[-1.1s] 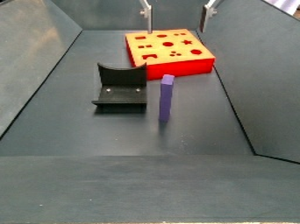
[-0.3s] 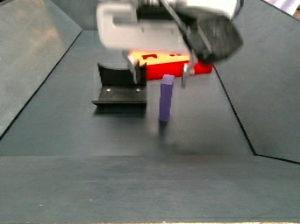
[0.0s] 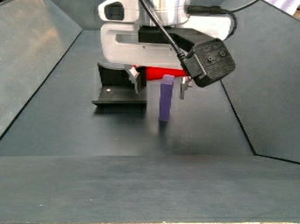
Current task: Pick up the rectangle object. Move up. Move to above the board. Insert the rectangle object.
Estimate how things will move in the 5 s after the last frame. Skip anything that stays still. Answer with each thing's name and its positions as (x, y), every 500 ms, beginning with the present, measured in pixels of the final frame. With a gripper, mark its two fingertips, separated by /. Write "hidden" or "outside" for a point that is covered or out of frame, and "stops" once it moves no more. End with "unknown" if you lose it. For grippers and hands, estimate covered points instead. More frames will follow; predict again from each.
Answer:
purple rectangular block: (166, 98) (159, 97) (153, 94) (155, 78) (156, 63) (162, 31) (168, 7) hidden hidden hidden hidden
gripper: (141, 91)/(179, 96) (150, 93)/(167, 95) (145, 89)/(162, 92) (144, 84)/(161, 86) (145, 63)/(163, 65) (153, 26)/(172, 29) outside outside outside outside outside

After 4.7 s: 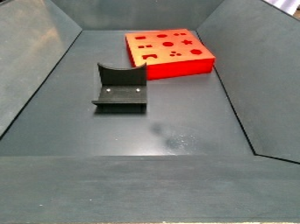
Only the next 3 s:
purple rectangular block: hidden hidden hidden (152, 1) (146, 11) (143, 22) (144, 29)
gripper: outside outside outside outside (145, 6)/(148, 10) (139, 14)/(140, 18) (141, 19)/(143, 23)

